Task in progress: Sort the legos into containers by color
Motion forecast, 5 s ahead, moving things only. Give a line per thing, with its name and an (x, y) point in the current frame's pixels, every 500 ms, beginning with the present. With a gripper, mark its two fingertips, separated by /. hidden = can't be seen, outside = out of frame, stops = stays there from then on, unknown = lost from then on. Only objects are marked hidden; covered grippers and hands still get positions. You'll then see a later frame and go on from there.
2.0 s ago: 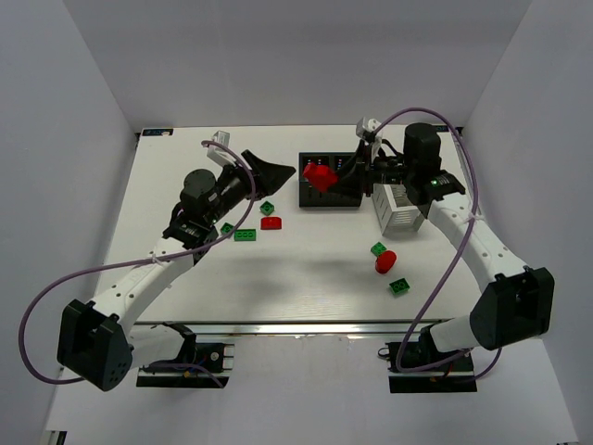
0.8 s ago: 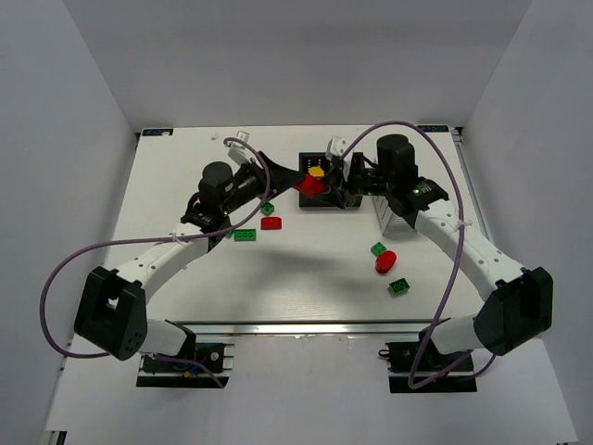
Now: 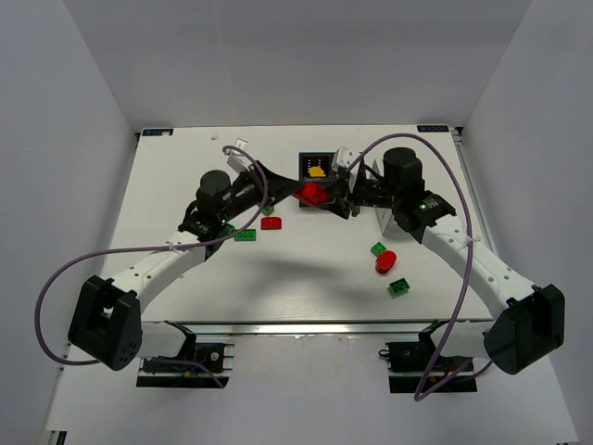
small red lego brick: (318, 194) (350, 174) (382, 154) (389, 159) (391, 168) (392, 176) stops
red rectangular lego brick: (305, 195) (293, 194) (281, 194) (283, 194) (288, 195) (292, 195) (337, 175) (387, 151) (392, 149) (393, 166) (394, 176)
robot's left gripper: (297, 185)/(300, 182) (276, 184)/(279, 181) (271, 186)/(276, 183) (268, 193)/(273, 191) (267, 195)/(272, 193) (282, 189)/(286, 187) (348, 152)/(353, 150) (383, 139)/(388, 138) (386, 142)/(392, 141) (383, 151)/(394, 150) (388, 147)/(390, 147)
robot's right gripper: (318, 202)/(322, 190) (350, 180)/(357, 171) (391, 161)/(398, 151) (402, 167)/(406, 157) (406, 175)/(411, 157) (405, 154)/(420, 128) (422, 164)/(428, 161) (413, 175)/(422, 169) (416, 174)/(426, 169) (417, 175)/(427, 169) (409, 186)/(421, 177)

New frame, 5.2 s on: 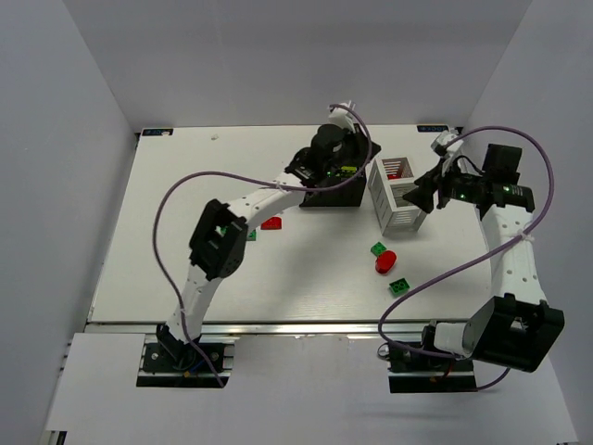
red oval lego piece: (385, 262) (385, 262) (385, 262) (385, 262) (384, 263) (383, 264) (385, 244) (391, 199) (396, 163) (398, 163) (396, 169)
robot's left gripper: (378, 146)/(378, 146) (248, 177)/(273, 169) (219, 215)/(244, 202) (217, 218)/(243, 205) (218, 221)/(243, 208) (217, 222)/(243, 208) (215, 226)/(241, 212) (220, 227)/(246, 214) (222, 229)/(248, 217) (226, 232)/(251, 220) (231, 231)/(256, 219)
robot's right gripper: (402, 195)/(413, 182) (383, 251)/(399, 233) (383, 234)/(406, 233) (373, 256)/(399, 251) (371, 263)/(395, 256) (375, 262)/(393, 256) (364, 259)/(379, 248) (368, 169)/(385, 156) (386, 159)/(405, 151) (390, 159)/(408, 151) (389, 158)/(414, 148)

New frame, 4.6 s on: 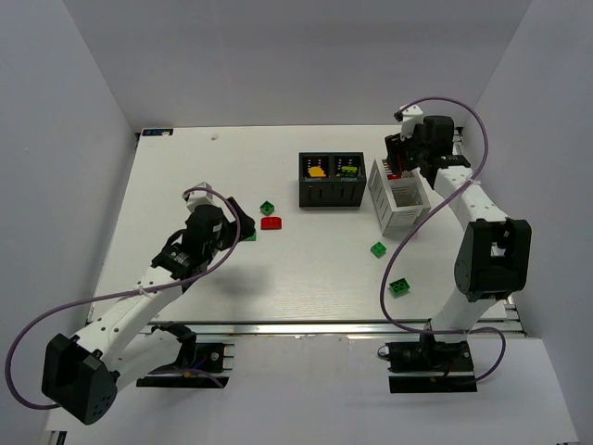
red curved lego brick: (271, 223) (271, 223) (271, 223) (271, 223) (271, 223) (271, 223) (283, 203) (291, 189) stops
robot's left gripper: (226, 232)/(252, 220) (232, 230)/(257, 218) (252, 216)/(270, 205) (263, 230)/(278, 212) (266, 233)/(275, 217) (266, 229)/(272, 216) (276, 220)/(281, 210) (289, 192)/(292, 182) stops
robot's right gripper: (389, 160)/(408, 152) (390, 157)/(415, 147) (384, 167)/(392, 155) (381, 181)/(392, 168) (391, 176)/(404, 163) (395, 176)/(408, 164) (380, 189)/(391, 174) (318, 209)/(326, 199) (290, 200)/(303, 192) (288, 190)/(300, 184) (285, 191)/(290, 189)

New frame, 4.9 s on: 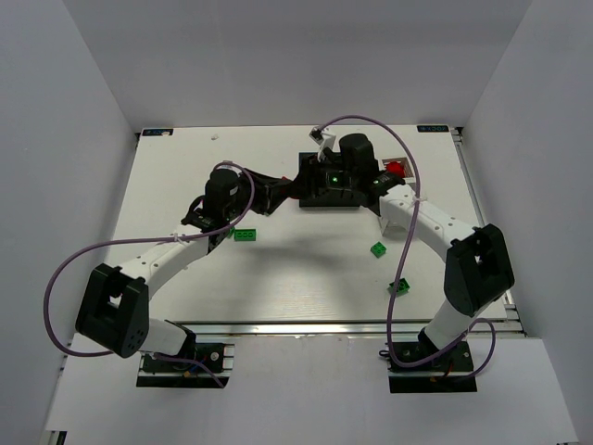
red curved lego brick: (290, 188) (290, 189) (360, 167) (392, 169) stops
dark green lego brick: (399, 287) (399, 287) (399, 287) (399, 287) (399, 287) (399, 287) (399, 287) (399, 287) (399, 287) (399, 284) (388, 246)
robot's left gripper: (289, 192)/(291, 182) (287, 196)/(291, 177) (264, 194)/(275, 174) (215, 200)/(233, 179) (213, 216)/(233, 197) (212, 219)/(232, 201) (218, 239)/(228, 231) (212, 244)/(232, 230) (211, 250)/(232, 236) (212, 248)/(232, 234) (212, 246)/(231, 229)
robot's right gripper: (284, 192)/(294, 187) (285, 191)/(289, 189) (358, 173)/(363, 169) (397, 176)/(402, 171) (393, 169)/(398, 164) (389, 172)/(406, 156) (382, 225)/(383, 206) (402, 298)/(392, 273) (404, 295)/(395, 272) (402, 288)/(398, 279) (385, 241)/(386, 231)

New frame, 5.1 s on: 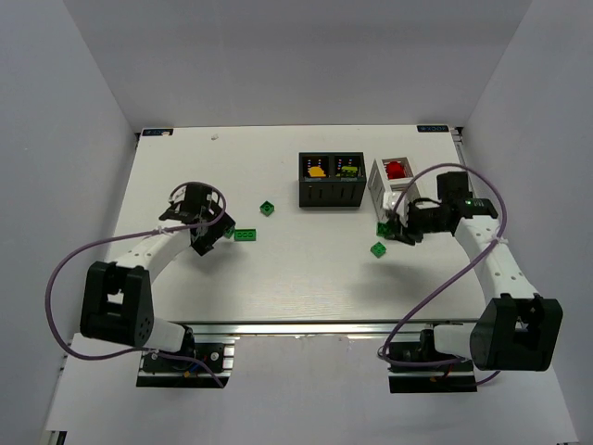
dark green lego brick: (385, 231) (397, 203) (406, 186) (403, 201) (401, 216) stops
small square green lego: (227, 230) (227, 230) (227, 230) (227, 230) (227, 230) (245, 224) (308, 200) (371, 176) (398, 179) (404, 190) (402, 204)
robot's left gripper: (212, 246)/(231, 228) (215, 241)/(233, 223) (213, 241)/(231, 222) (216, 238)/(233, 220) (218, 234)/(230, 222) (223, 230)/(231, 223) (309, 178)/(317, 174) (379, 165)/(386, 165) (400, 173)/(408, 174) (397, 177)/(409, 178) (388, 171)/(389, 171)
robot's right gripper: (385, 236)/(386, 225) (403, 187)/(409, 179) (404, 191)/(413, 181) (396, 193)/(409, 177) (389, 194)/(401, 178) (387, 195)/(399, 180) (411, 166)/(411, 166) (429, 163)/(429, 163) (430, 163)/(430, 163) (414, 171)/(429, 163) (399, 198)/(408, 178)

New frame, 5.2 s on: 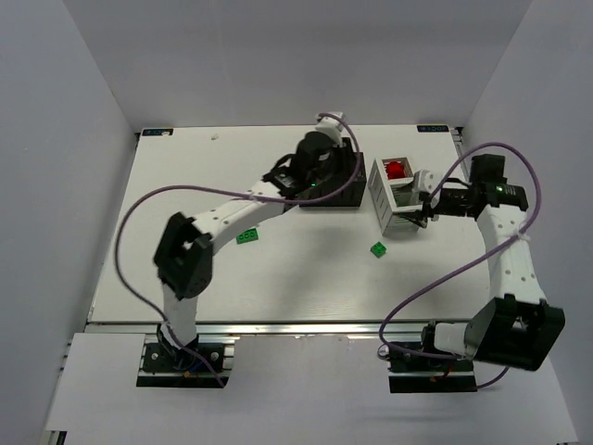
small square green lego: (378, 249) (378, 249) (378, 249) (376, 250) (367, 245) (356, 205) (392, 186) (399, 192) (399, 196) (400, 199) hidden
robot's left gripper: (351, 163)/(361, 164) (243, 197)/(268, 190) (225, 219)/(250, 209) (226, 223)/(250, 213) (225, 232)/(249, 220) (224, 241)/(249, 230) (226, 248)/(248, 230) (237, 246)/(252, 224) (242, 244)/(254, 222) (238, 245)/(244, 229) (238, 240)/(242, 230)
robot's right gripper: (392, 213)/(396, 191) (376, 259)/(365, 239) (385, 257)/(374, 239) (380, 253)/(373, 242) (367, 248)/(362, 239) (354, 204)/(356, 194) (398, 186)/(403, 178) (396, 196)/(409, 180) (397, 190)/(416, 169) (393, 188)/(411, 167) (381, 202)/(394, 178)

